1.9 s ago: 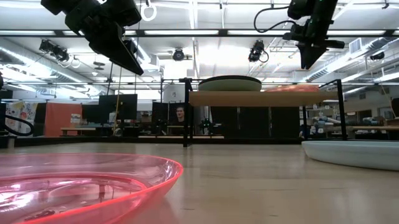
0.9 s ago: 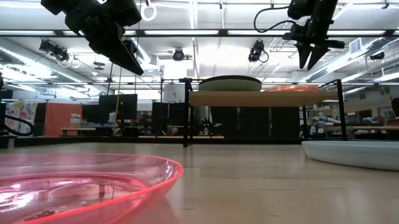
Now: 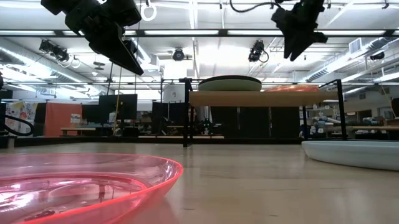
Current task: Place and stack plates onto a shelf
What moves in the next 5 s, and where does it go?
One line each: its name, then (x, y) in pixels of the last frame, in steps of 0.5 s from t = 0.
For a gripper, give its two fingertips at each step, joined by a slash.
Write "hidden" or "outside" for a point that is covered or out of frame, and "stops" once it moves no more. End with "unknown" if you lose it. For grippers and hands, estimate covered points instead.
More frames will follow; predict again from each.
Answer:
robot's left gripper: (143, 73)/(138, 69) (143, 73)/(138, 69) (132, 76)/(126, 69) (102, 64)/(87, 50) (18, 43)/outside outside outside outside outside outside outside
robot's right gripper: (285, 59)/(291, 61) (271, 42)/(275, 47) (256, 21)/(259, 27) (242, 29)/(245, 35) (216, 57)/(220, 62) (208, 59)/(212, 64) (208, 59)/(212, 64) (207, 58)/(212, 64) (207, 58)/(212, 64) (205, 56)/(210, 62) (187, 39)/(192, 47)

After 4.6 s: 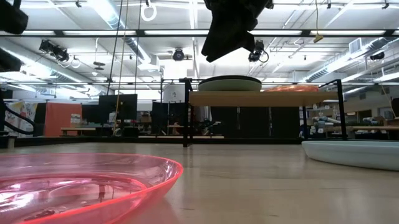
black plate: hidden (12, 51) (60, 60) (108, 68) (155, 77) (159, 74) (156, 77) (153, 79) (153, 79) (153, 78) (157, 74)
robot's left gripper: outside (2, 72)/outside (86, 82)/(86, 82) (110, 78)/(110, 78) (128, 67)/(128, 67) (131, 65)/(132, 65) (128, 68)/(128, 68) (127, 69)/(127, 69) (127, 69)/(128, 69) (127, 69)/(127, 69) (131, 66)/(131, 66)
robot's right gripper: (204, 55)/(208, 61) (182, 34)/(188, 42) (170, 19)/(176, 28) (173, 32)/(180, 39) (173, 44)/(180, 49) (174, 43)/(179, 47) (174, 42)/(179, 44) (175, 43)/(180, 45) (178, 47)/(183, 50) (171, 40)/(176, 43) (176, 47)/(180, 49)

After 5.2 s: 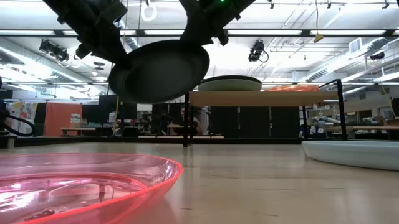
black plate: (159, 72) (158, 67) (161, 63) (185, 46) (197, 41) (222, 42) (225, 65) (226, 75) stops
robot's left gripper: (131, 66)/(132, 66) (133, 64)/(135, 62) (132, 64)/(138, 60) (140, 56)/(146, 51) (144, 52)/(149, 46) (145, 52)/(150, 45) (144, 52)/(150, 46) (144, 52)/(150, 46) stops
robot's right gripper: (177, 48)/(179, 49) (178, 50)/(179, 50) (181, 47)/(182, 48) (201, 35)/(202, 36) (215, 34)/(216, 34) (240, 36)/(240, 36) (244, 63)/(244, 63) (242, 73)/(243, 74) (241, 73)/(243, 74) (239, 72)/(245, 75) (234, 69)/(240, 74)

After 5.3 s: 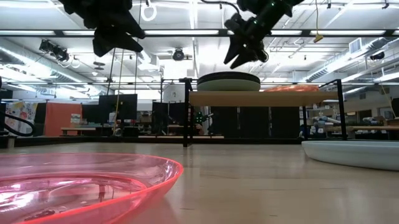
translucent pink plate: (69, 189) (69, 189) (69, 189) (69, 189) (69, 189) (69, 189) (71, 185) (152, 132) (197, 99) (219, 80) (226, 70)
robot's left gripper: (143, 49)/(145, 37) (123, 73)/(125, 59) (74, 121)/(73, 108) (70, 147)/(70, 131) (50, 169)/(47, 155) (33, 168)/(30, 159) (43, 162)/(43, 161) (140, 112)/(140, 112) (176, 104)/(176, 104) (192, 77)/(192, 77) (197, 67)/(197, 67)
robot's right gripper: (225, 63)/(231, 68) (216, 43)/(220, 50) (223, 0)/(225, 12) outside outside outside outside outside (211, 22)/(214, 28) (211, 35)/(216, 39) (216, 42)/(220, 45)

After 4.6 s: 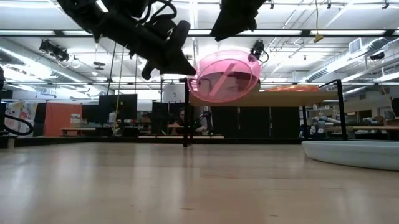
translucent pink plate: (224, 77) (226, 68) (229, 65) (228, 64) (228, 63) (229, 58) (240, 54) (265, 50) (286, 49) (290, 57) (295, 64)
robot's left gripper: (194, 72)/(194, 72) (197, 66)/(197, 66) (199, 61)/(199, 61) (199, 61)/(199, 61) (199, 61)/(199, 61) stops
robot's right gripper: (212, 36)/(216, 40) (216, 42)/(221, 45) (221, 46)/(224, 48) (222, 47)/(222, 47) (222, 47)/(222, 47) (222, 47)/(222, 47) (236, 38)/(236, 38) (267, 34)/(268, 34) (291, 38)/(291, 38) (302, 39)/(303, 39) (305, 53)/(305, 53)

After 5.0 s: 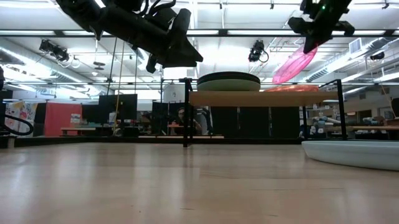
translucent pink plate: (295, 64) (289, 76) (288, 76) (288, 77) (288, 79) (289, 84) (291, 88) stops
robot's right gripper: (305, 53)/(305, 53) (302, 65)/(302, 65) (298, 66)/(299, 66) (298, 66)/(300, 67) (295, 66)/(302, 67) (294, 66)/(306, 68) (288, 66)/(301, 70) (278, 60)/(288, 69) (276, 55)/(283, 67) (279, 74)/(281, 84) (297, 100)/(293, 110)

